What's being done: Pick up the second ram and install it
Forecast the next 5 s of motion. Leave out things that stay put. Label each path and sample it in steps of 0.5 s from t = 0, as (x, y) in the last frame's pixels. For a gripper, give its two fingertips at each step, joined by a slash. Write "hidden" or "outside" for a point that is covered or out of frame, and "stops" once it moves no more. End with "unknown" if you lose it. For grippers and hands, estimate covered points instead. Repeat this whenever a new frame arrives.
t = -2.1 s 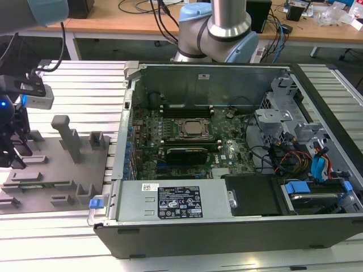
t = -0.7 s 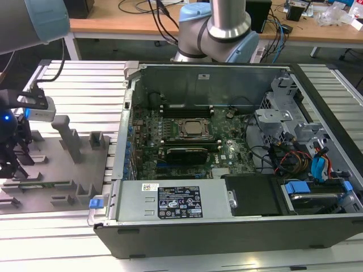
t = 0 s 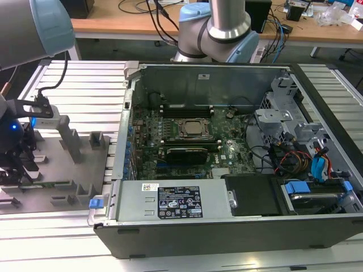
black robot gripper: (28, 185)/(35, 171) (29, 186)/(35, 172) (30, 187)/(36, 173) (32, 188)/(37, 174) (33, 189)/(38, 176) (34, 190)/(39, 177) (34, 189)/(39, 179) (34, 188)/(38, 180) (34, 187)/(37, 182) stops

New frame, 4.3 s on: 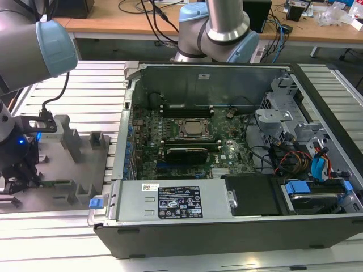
green RAM stick: (37, 184) (37, 184) (37, 184) (37, 184) (37, 184) (36, 183) (35, 182) (34, 181) (33, 180) (32, 178) (31, 177)
black robot gripper: (35, 186)/(36, 183) (34, 186)/(36, 183) (34, 186)/(36, 183) (34, 186)/(35, 183) (34, 186)/(35, 183) (33, 185)/(34, 183) (32, 185)/(33, 182) (31, 183)/(32, 181) (30, 182)/(31, 180) (28, 181)/(30, 178) (27, 180)/(28, 177)

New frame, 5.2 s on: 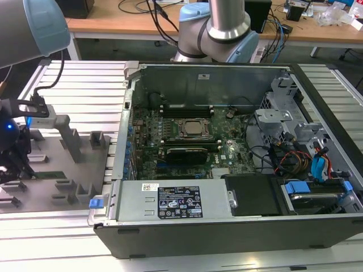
green RAM stick: (30, 176) (28, 174) (26, 172) (25, 169) (23, 167) (21, 164) (18, 160) (16, 157) (13, 154) (11, 150) (7, 145)
black robot gripper: (27, 179)/(28, 176) (25, 177)/(26, 174) (22, 175)/(24, 172) (20, 172)/(22, 169) (18, 169)/(20, 167) (16, 166)/(17, 164) (13, 163)/(14, 160) (10, 160)/(11, 157) (7, 157)/(9, 154) (4, 153)/(6, 150) (2, 148)/(3, 145)

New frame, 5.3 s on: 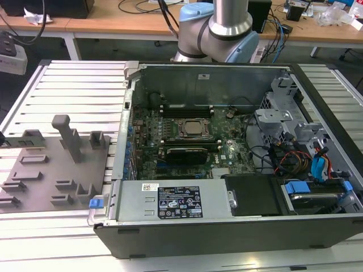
green RAM stick: (5, 142) (3, 139) (1, 135) (0, 130) (0, 125) (0, 119) (0, 114) (0, 109) (1, 105) (2, 105) (4, 105)

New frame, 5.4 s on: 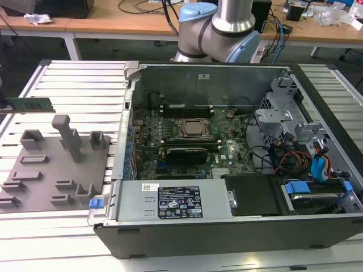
green RAM stick: (6, 105) (11, 105) (18, 105) (25, 105) (32, 105) (39, 105) (47, 105) (58, 105) (70, 105) (82, 105) (95, 105)
black robot gripper: (0, 108)/(0, 105) (2, 108)/(4, 105) (10, 108)/(12, 105) (18, 108)/(19, 105) (25, 108)/(27, 105) (32, 108)/(34, 105) (40, 108)/(42, 105) (52, 108)/(54, 105) (64, 108)/(65, 104) (76, 108)/(77, 104) (89, 107)/(90, 104)

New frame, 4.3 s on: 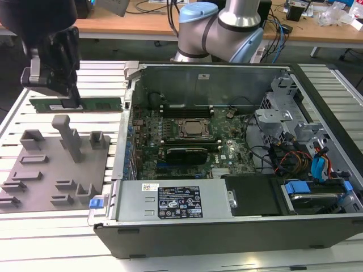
green RAM stick: (77, 105) (90, 105) (103, 105) (116, 105) (129, 105) (135, 105) (142, 105) (148, 105) (154, 104) (158, 103) (163, 100)
black robot gripper: (71, 108)/(72, 104) (84, 108)/(85, 104) (97, 107)/(98, 104) (110, 107)/(111, 104) (124, 107)/(124, 104) (130, 107)/(131, 104) (137, 107)/(138, 104) (144, 107)/(144, 104) (149, 106)/(150, 103) (154, 105)/(154, 102) (159, 102)/(159, 99)

